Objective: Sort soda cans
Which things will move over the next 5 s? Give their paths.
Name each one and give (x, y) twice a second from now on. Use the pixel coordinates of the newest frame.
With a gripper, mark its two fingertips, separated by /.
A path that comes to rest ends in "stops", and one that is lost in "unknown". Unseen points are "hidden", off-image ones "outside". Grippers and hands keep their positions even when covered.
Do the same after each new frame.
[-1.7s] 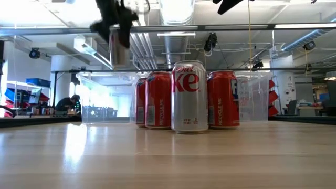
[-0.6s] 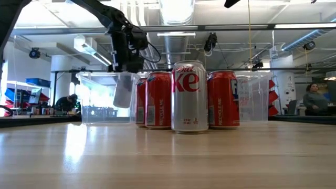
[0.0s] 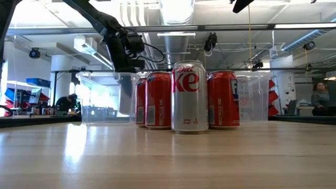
silver Diet Coke can: (128, 98) (130, 101) (133, 104) (133, 102) (132, 96) (131, 100) (130, 103) (129, 106) stops
robot's left gripper: (130, 95)/(131, 96) (128, 99)/(131, 100) (129, 102)/(134, 103) (128, 101)/(133, 102) (132, 92)/(137, 93) (130, 97)/(136, 97) (129, 100)/(135, 100) (127, 93)/(131, 93) (115, 76)/(118, 70) (97, 88)/(97, 84) (99, 85)/(99, 82)

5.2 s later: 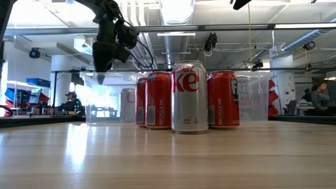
silver Diet Coke can: (189, 97) (189, 97) (189, 97) (189, 97) (189, 97) (189, 97) (189, 97) (179, 97) (165, 96) (156, 94) (152, 93)
robot's left gripper: (99, 83)/(99, 79) (98, 79)/(95, 78) (99, 82)/(93, 82) (99, 79)/(92, 80) (124, 47)/(125, 40) (148, 8)/outside (151, 38)/(154, 16) (153, 87)/(162, 78) (146, 91)/(152, 86) (149, 86)/(153, 80) (156, 88)/(163, 79)
robot's right gripper: outside/(236, 8) outside/(236, 8) outside/(235, 9) (231, 1)/(236, 12) (228, 1)/(234, 13) (234, 31)/(237, 39) (228, 64)/(223, 63) (208, 99)/(203, 86) (186, 101)/(181, 89) (170, 99)/(168, 89) (170, 100)/(169, 89)

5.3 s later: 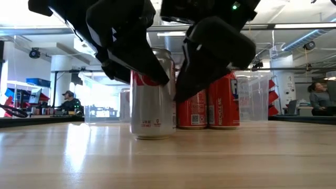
silver Diet Coke can: (153, 94) (154, 94) (145, 90) (125, 43) (115, 41) (117, 70) (120, 85) (120, 91) (121, 94) (123, 97) (124, 101)
robot's left gripper: (157, 92)/(165, 84) (163, 87)/(172, 79) (160, 92)/(169, 86) (130, 22)/(134, 11) (116, 39)/(125, 37) (121, 66)/(131, 66) (121, 83)/(133, 84) (121, 87)/(132, 88) (125, 89)/(133, 90) (123, 95)/(130, 96) (125, 97)/(134, 97)
robot's right gripper: (181, 98)/(179, 88) (207, 39)/(206, 43) (203, 24)/(206, 30) outside/(213, 4) outside/(213, 5) outside/(217, 4) outside/(223, 3) outside/(225, 4) outside/(232, 8) outside/(233, 10) outside/(233, 10)

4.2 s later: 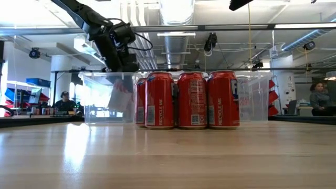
silver Diet Coke can: (122, 94) (123, 99) (125, 103) stops
red Coca-Cola can: (224, 100) (224, 100) (224, 100) (224, 100) (224, 100) (224, 100) (224, 100) (224, 100) (224, 100) (236, 72) (185, 13)
robot's left gripper: (124, 90)/(131, 92) (124, 96)/(132, 96) (126, 98)/(135, 98) (126, 89)/(135, 88) (138, 53)/(145, 47) (155, 21)/(161, 2) outside outside outside outside outside
robot's right gripper: outside/(232, 8) outside/(233, 10) outside/(233, 10) outside/(233, 10) (225, 22)/(242, 29) (218, 54)/(241, 56) (217, 69)/(239, 71) (214, 83)/(231, 84) (215, 96)/(231, 97) (228, 75)/(239, 83) outside

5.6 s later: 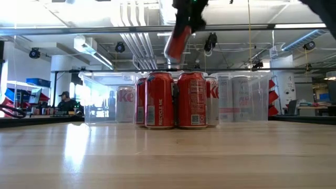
red Coca-Cola can: (178, 44) (179, 71) hidden hidden hidden hidden hidden hidden hidden hidden hidden
robot's left gripper: outside outside outside outside outside outside outside outside (115, 5)/outside stops
robot's right gripper: (174, 38)/(181, 41) (174, 76)/(179, 76) (179, 97)/(182, 95) (179, 102)/(183, 100) (178, 77)/(184, 77) (174, 24)/(176, 34) (192, 46)/(195, 56) (189, 65)/(191, 71) (187, 78)/(189, 82) (184, 89)/(187, 92) (188, 90)/(190, 93)

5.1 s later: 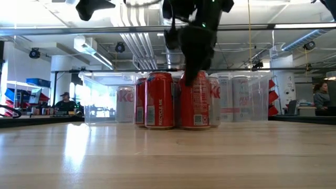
red Coca-Cola can: (195, 100) (194, 100) (192, 100) (193, 80) (142, 0) (158, 23) (173, 57) (178, 68) (179, 72) (178, 87) (178, 97)
robot's left gripper: (114, 5)/outside (114, 6)/outside (114, 7)/outside outside outside outside (95, 3)/outside (94, 5)/outside (94, 6)/outside (92, 7)/outside (88, 7)/outside
robot's right gripper: (192, 91)/(194, 95) (197, 93)/(198, 97) (187, 88)/(192, 95) (185, 59)/(193, 74) outside (158, 26)/(169, 32) (166, 59)/(178, 64) (171, 61)/(183, 65) (171, 69)/(183, 72) (171, 81)/(183, 83) (171, 94)/(183, 94)

